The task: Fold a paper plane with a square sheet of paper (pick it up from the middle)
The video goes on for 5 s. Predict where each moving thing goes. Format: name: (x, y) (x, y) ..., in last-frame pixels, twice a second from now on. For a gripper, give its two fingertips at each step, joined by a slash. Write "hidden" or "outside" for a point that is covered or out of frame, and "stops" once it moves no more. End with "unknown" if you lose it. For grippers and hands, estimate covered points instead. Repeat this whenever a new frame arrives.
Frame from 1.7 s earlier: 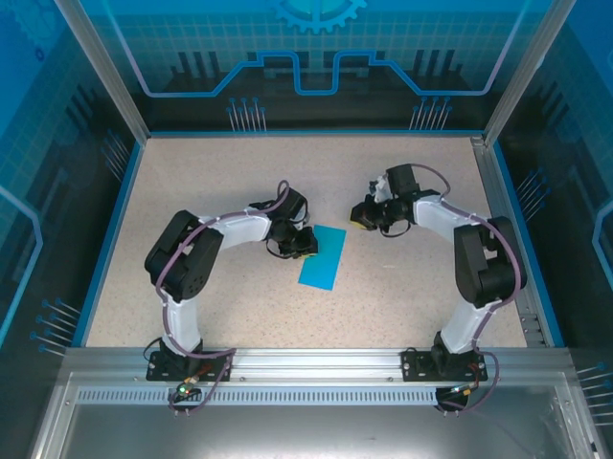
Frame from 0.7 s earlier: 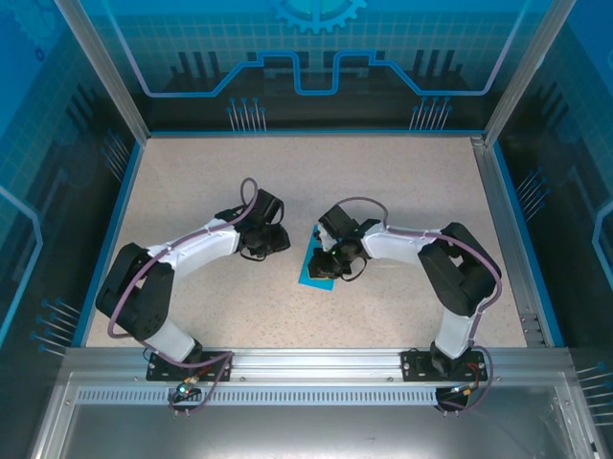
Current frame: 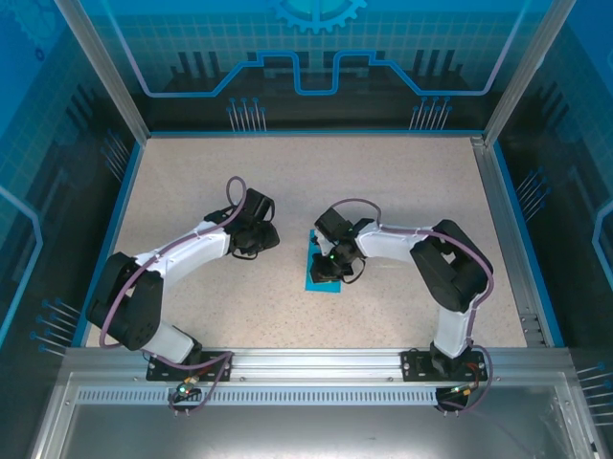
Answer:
robot's left gripper: (263, 243)/(272, 240) (274, 248)/(288, 242) (288, 252)/(303, 245) (294, 254)/(308, 247) (301, 257)/(316, 250) (300, 258)/(315, 251) (303, 258)/(317, 252) (305, 261)/(319, 256) (307, 262)/(320, 257) (316, 260)/(328, 256) (315, 250)/(328, 243)
robot's right gripper: (315, 282)/(319, 282) (331, 255)/(338, 256) (331, 252)/(342, 257) (331, 255)/(342, 260) stops

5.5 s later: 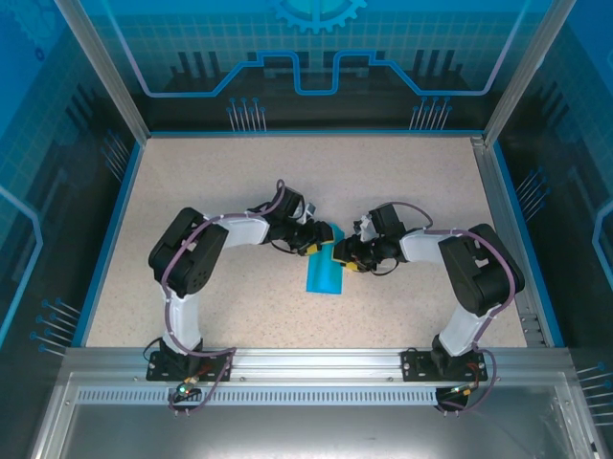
robot's left gripper: (321, 248)/(333, 241) (326, 235)/(338, 227) (327, 238)/(339, 229) (326, 238)/(337, 228) (324, 248)/(332, 243) (323, 248)/(326, 246) (321, 251)/(324, 249) stops
robot's right gripper: (332, 258)/(342, 264) (332, 258)/(342, 264) (332, 258)/(341, 264) (332, 258)/(341, 264) (333, 258)/(342, 264) (340, 251)/(352, 255) (329, 269)/(344, 264) (307, 290)/(322, 276) (312, 289)/(327, 276) (315, 283)/(324, 276) (310, 287)/(325, 274)

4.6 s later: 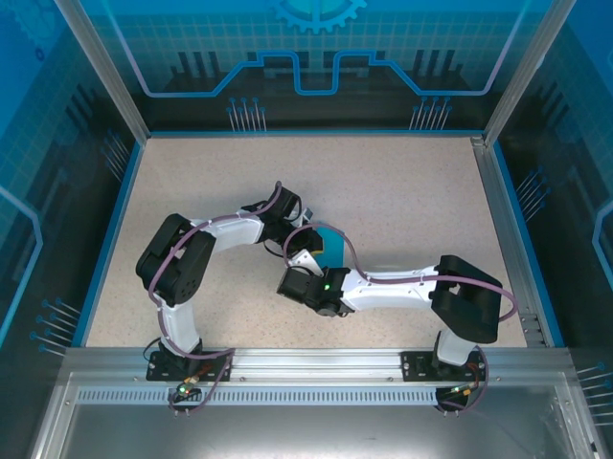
robot's left gripper: (319, 254)/(323, 252) (321, 252)/(324, 251) (321, 253)/(324, 252) (321, 253)/(324, 252) (312, 248)/(323, 243) (303, 249)/(318, 243) (301, 249)/(316, 243) (302, 250)/(316, 243) (306, 253)/(319, 248) (308, 257)/(320, 253) (311, 260)/(322, 256)
robot's right gripper: (315, 283)/(324, 276) (310, 287)/(325, 275) (314, 285)/(324, 277) (321, 280)/(323, 279) (328, 281)/(328, 281) (334, 275)/(334, 275) (329, 273)/(329, 273) (337, 270)/(337, 270) stops

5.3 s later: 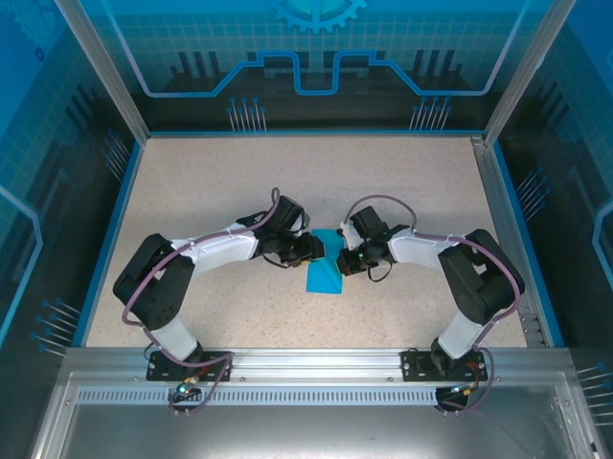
robot's left gripper: (314, 260)/(323, 257) (320, 259)/(325, 255) (324, 259)/(329, 256) (327, 260)/(327, 260) (327, 260)/(327, 260) (326, 265)/(327, 265) stops
robot's right gripper: (340, 268)/(340, 268) (340, 266)/(340, 266) (340, 266)/(340, 266) (340, 266)/(340, 266) (340, 266)/(340, 266) (340, 266)/(340, 266) (338, 266)/(343, 265) (333, 266)/(334, 265) (328, 282)/(329, 282) (333, 285)/(333, 285) (335, 286)/(337, 286)

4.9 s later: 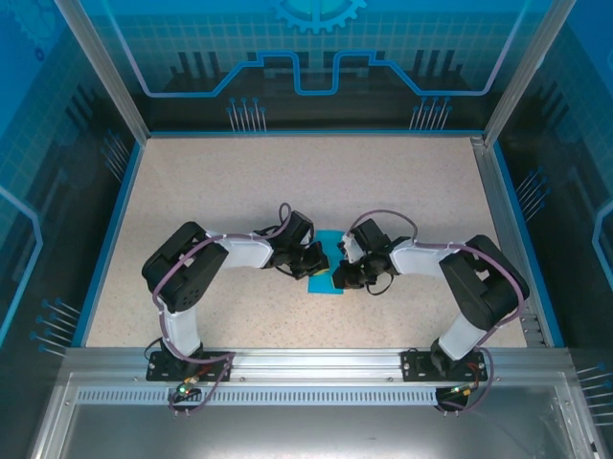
robot's left gripper: (327, 269)/(327, 269) (327, 269)/(327, 269) (327, 269)/(328, 269) (328, 269)/(328, 269) (328, 269)/(328, 269) (328, 269)/(328, 269) (334, 257)/(334, 257) (331, 268)/(331, 268) (329, 268)/(329, 268) (328, 266)/(328, 266) (323, 261)/(323, 261)

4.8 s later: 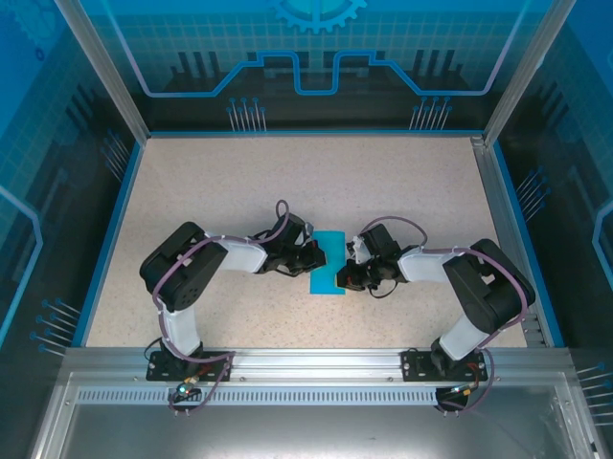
robot's left gripper: (324, 262)/(324, 262) (318, 257)/(318, 257) (309, 252)/(310, 252) (321, 254)/(321, 254) (320, 267)/(320, 266) stops
robot's right gripper: (338, 285)/(338, 285) (338, 285)/(338, 285) (337, 285)/(337, 285) (338, 285)/(338, 285) (339, 285)/(339, 285) (327, 276)/(327, 276) (331, 278)/(331, 278) (339, 285)/(339, 285) (342, 288)/(342, 289) (349, 294)/(350, 294) (351, 282)/(356, 283)

